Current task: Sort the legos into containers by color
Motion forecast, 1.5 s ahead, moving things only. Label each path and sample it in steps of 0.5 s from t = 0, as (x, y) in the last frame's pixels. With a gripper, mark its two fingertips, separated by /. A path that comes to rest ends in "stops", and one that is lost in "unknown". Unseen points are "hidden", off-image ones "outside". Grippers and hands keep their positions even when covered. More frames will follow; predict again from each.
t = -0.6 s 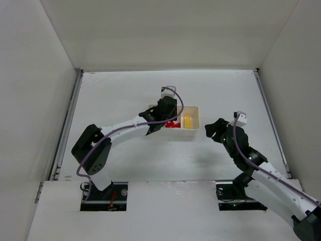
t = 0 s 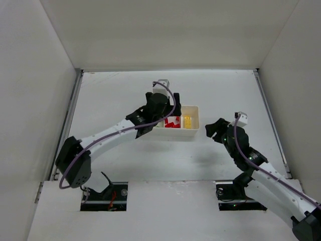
robot's left gripper: (162, 104)/(181, 105) (117, 121)/(135, 114) (98, 137)/(112, 124) (104, 135)/(119, 123)
robot's right gripper: (206, 125)/(216, 128) (207, 125)/(221, 130) (214, 123)/(227, 130) (217, 121)/(232, 128)

